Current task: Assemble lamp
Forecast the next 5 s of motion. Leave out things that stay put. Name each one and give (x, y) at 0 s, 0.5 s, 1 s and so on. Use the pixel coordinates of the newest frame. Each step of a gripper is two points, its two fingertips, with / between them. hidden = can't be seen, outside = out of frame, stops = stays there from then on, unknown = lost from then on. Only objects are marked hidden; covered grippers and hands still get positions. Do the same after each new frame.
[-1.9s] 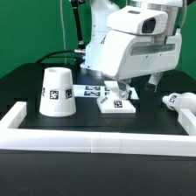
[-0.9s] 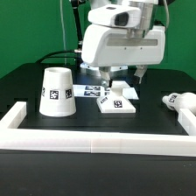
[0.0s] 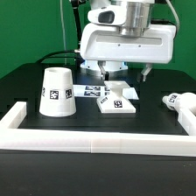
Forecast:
white square lamp base: (116, 99) (116, 99) (116, 99) (116, 99) (116, 100) (121, 104) (139, 115) (147, 120) (158, 122) (171, 126) (173, 127)
gripper: (107, 79)/(136, 80) (102, 78)/(130, 78) (101, 85)/(128, 84) (102, 89)/(128, 88) (106, 89)/(126, 88) (108, 91)/(129, 90) (127, 103)/(150, 102) (136, 108)/(160, 107) (145, 109)/(172, 109) (160, 117)/(188, 116) (158, 117)/(191, 116)

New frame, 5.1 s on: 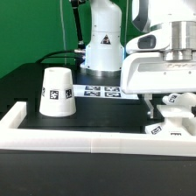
gripper: (157, 117)/(192, 116) (157, 95)/(191, 94) (172, 89)/outside (170, 91)/(194, 89) (175, 89)/(187, 86) (184, 88)/outside (180, 89)/outside (175, 89)/(193, 84) (174, 97)/(194, 93) (176, 102)/(194, 98) (172, 104)/(192, 102)

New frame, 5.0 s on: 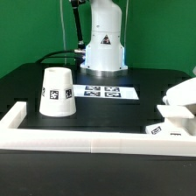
white lamp bulb: (182, 103) (181, 103) (175, 92) (168, 81) (168, 70) (170, 62) (176, 57) (176, 60) (178, 65) (181, 72) (182, 78)
gripper: (172, 104)/(192, 102) (173, 104)/(190, 102) (164, 85)/(182, 82) (159, 79)/(178, 76) (153, 68)/(173, 66) (157, 63)/(178, 63) (164, 47)/(185, 49) (167, 50)/(182, 54) (165, 50)/(180, 55) (171, 59)/(186, 63) (173, 65)/(187, 69)

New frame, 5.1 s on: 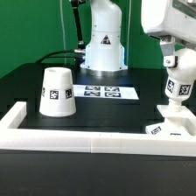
white square lamp base: (173, 128) (171, 126) (173, 126) (171, 125) stops
white lamp bulb: (182, 79) (180, 84) (183, 84) (180, 85) (179, 87) (176, 87) (176, 87) (176, 87) stops
gripper: (172, 66)/(187, 69) (171, 71)/(185, 74) (175, 70)/(188, 75) (171, 71)/(185, 76) (169, 73)/(183, 78) (168, 72)/(185, 78) (168, 64)/(185, 72) (166, 69)/(182, 75) (173, 76)/(191, 77) (171, 78)/(188, 77) (169, 77)/(185, 77)

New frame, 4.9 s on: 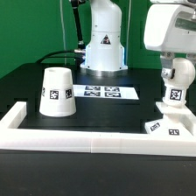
gripper: (170, 77)/(185, 77) (167, 77)/(188, 77) (163, 76)/(192, 79) (161, 76)/(192, 79) (161, 76)/(190, 80) (161, 76)/(194, 80) (161, 77)/outside (163, 79)/outside (167, 83)/(188, 82) (177, 84)/(182, 81) (177, 83)/(178, 81)

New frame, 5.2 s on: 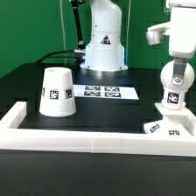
gripper: (177, 83)/(178, 81) (171, 82)/(183, 82) (165, 81)/(189, 82) (160, 80)/(190, 82) (161, 81)/(192, 84) (164, 80)/(191, 84) (168, 81)/(185, 86) (171, 81)/(190, 86) (166, 81)/outside (162, 81)/outside (162, 79)/outside

